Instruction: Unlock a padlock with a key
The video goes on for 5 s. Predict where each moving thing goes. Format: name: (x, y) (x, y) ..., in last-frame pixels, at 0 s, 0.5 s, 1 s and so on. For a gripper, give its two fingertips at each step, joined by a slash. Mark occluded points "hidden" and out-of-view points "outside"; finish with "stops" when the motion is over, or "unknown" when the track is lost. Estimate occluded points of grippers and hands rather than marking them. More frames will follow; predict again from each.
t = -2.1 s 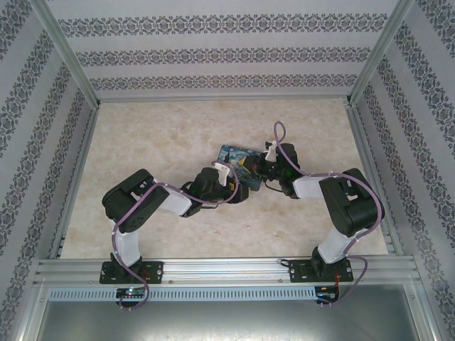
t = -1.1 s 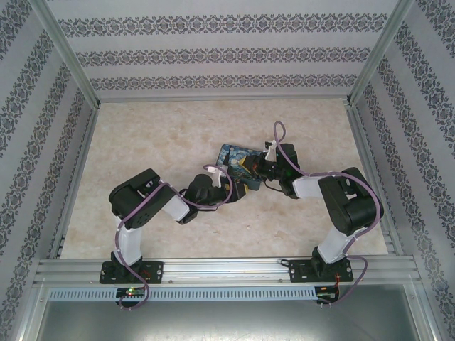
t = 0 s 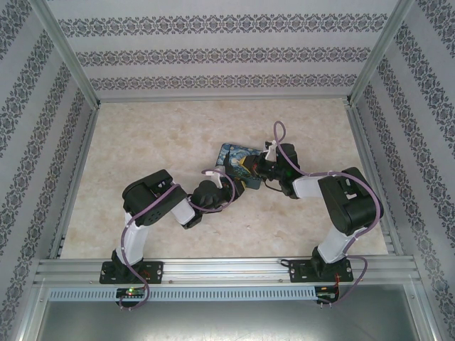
Starry Night tin box: (240, 166) (239, 164) (238, 163) (238, 163) (238, 163) (238, 163) (224, 166) (225, 169) (227, 171) stops
robot's left gripper: (241, 184)/(245, 183) (242, 185)/(242, 184) (240, 184)/(246, 182) (241, 183)/(247, 181) (241, 183)/(244, 182) (242, 183)/(243, 182) (228, 186)/(229, 185) (223, 188)/(224, 187) (226, 189)/(227, 189) (227, 186)/(228, 185) (230, 185)/(230, 184)
robot's right gripper: (240, 161)/(240, 162) (239, 161)/(240, 162) (239, 162)/(239, 162) (238, 162)/(238, 162) (238, 162)/(238, 162) (239, 161)/(239, 162) (243, 171)/(243, 171) (244, 194)/(244, 194) (241, 200)/(242, 200) stops

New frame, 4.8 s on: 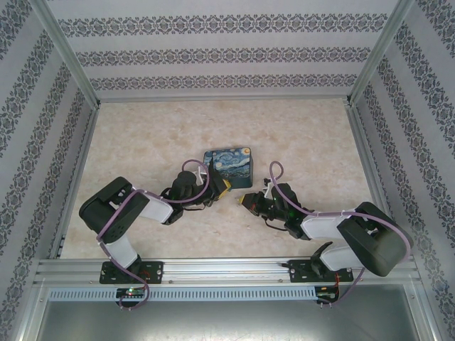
Starry Night tin box: (229, 169) (229, 169) (229, 168) (229, 168) (229, 168) (229, 168) (228, 168) (227, 167) (225, 163) (224, 162) (222, 161)
small silver keys on a ring: (231, 190) (232, 191) (233, 191) (233, 191) (233, 190) (233, 190) (233, 190) (232, 189) (230, 183) (227, 181) (226, 180)
robot's left gripper: (229, 185)/(230, 184) (230, 185)/(230, 184) (230, 185)/(230, 184) (230, 185)/(230, 184) (230, 185)/(230, 184) (230, 185)/(230, 184) (230, 185)/(230, 184) (229, 184)/(230, 183) (227, 178)/(227, 177) (224, 176)/(225, 175) (224, 175)/(224, 174)
robot's right gripper: (239, 200)/(239, 200) (239, 196)/(240, 196) (236, 191)/(237, 192) (235, 190)/(235, 190) (236, 190)/(236, 190) (236, 189)/(236, 189) (236, 189)/(236, 189) (235, 189)/(235, 189) (233, 182)/(233, 182) (230, 180)/(231, 180) (231, 177)/(231, 178)

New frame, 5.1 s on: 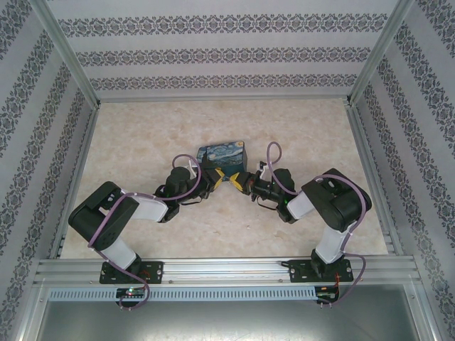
Starry Night tin box: (222, 161) (220, 161) (217, 159) (214, 159) (213, 160) (211, 161) (214, 166) (215, 169) stops
small silver keys on a ring: (226, 180) (225, 179) (223, 178) (221, 177) (221, 178) (220, 180) (223, 185) (224, 189) (223, 189) (223, 189) hidden
robot's left gripper: (224, 175)/(224, 174) (224, 175)/(224, 174) (222, 174)/(222, 173) (220, 172)/(220, 171) (217, 170)/(217, 169) (217, 173)/(217, 172) (221, 182)/(221, 181) stops
robot's right gripper: (231, 177)/(231, 177) (230, 175)/(230, 176) (226, 175)/(226, 175) (223, 172)/(223, 173) (220, 170)/(220, 170) (220, 171)/(221, 179) (230, 172)/(231, 182) (234, 187)/(239, 194) (234, 196)/(245, 194) (232, 202)/(242, 196) (221, 197)/(231, 190)

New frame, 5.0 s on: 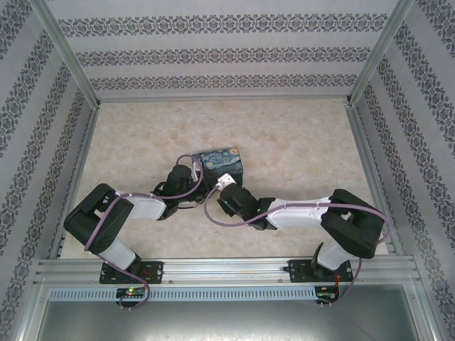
robot's right gripper: (221, 197)/(231, 190) (225, 193)/(233, 187) (228, 190)/(229, 190) (228, 190)/(228, 189) (230, 189)/(239, 183) (225, 193)/(235, 186) (223, 193)/(232, 187) (224, 191)/(228, 188) (225, 190)/(225, 190) (224, 187)/(229, 185) (223, 192)/(231, 187)

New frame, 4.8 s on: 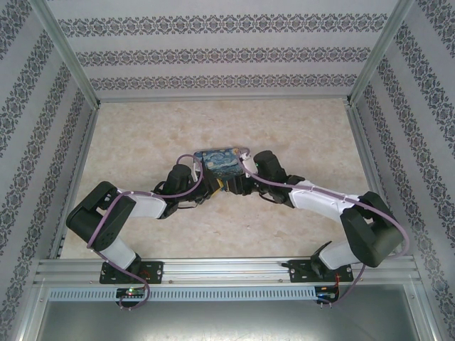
robot's left gripper: (222, 185)/(223, 184) (222, 185)/(223, 185) (222, 185)/(223, 184) (223, 182)/(224, 181) (222, 184)/(223, 183) (218, 191)/(224, 186) (206, 195)/(218, 185) (202, 186)/(217, 177) (198, 181)/(213, 171) stops
robot's right gripper: (226, 183)/(232, 180) (223, 195)/(231, 189) (223, 191)/(226, 189) (223, 189)/(224, 189) (222, 185)/(229, 184) (224, 188)/(234, 187) (219, 190)/(230, 190) (221, 176)/(232, 176) (228, 187)/(236, 186) (226, 188)/(234, 187) (225, 187)/(230, 186)

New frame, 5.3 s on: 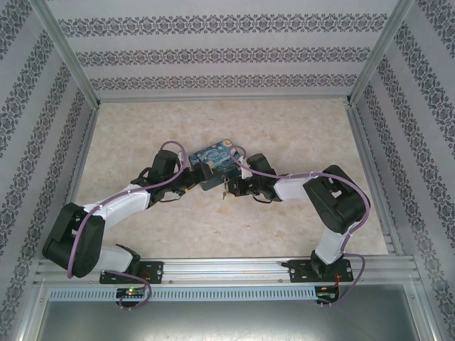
small silver keys on a ring: (225, 189) (226, 189) (226, 189) (227, 189) (228, 187) (228, 186) (230, 183) (232, 178) (237, 175) (238, 182) (218, 208)
robot's left gripper: (196, 182)/(211, 171) (189, 169)/(209, 161) (187, 170)/(211, 168) (189, 171)/(213, 171) (191, 170)/(215, 171) (192, 169)/(216, 170) (194, 169)/(217, 169) (195, 169)/(219, 169) (197, 168)/(220, 168) (196, 167)/(220, 168) (190, 164)/(216, 165)
robot's right gripper: (227, 186)/(228, 186) (227, 186)/(228, 186) (227, 186)/(228, 186) (228, 187)/(229, 187) (229, 185)/(229, 186) (229, 183)/(229, 183) (232, 177)/(232, 178) (234, 174)/(234, 174) (236, 168)/(237, 168) (246, 173)/(247, 174) (218, 208)/(218, 208)

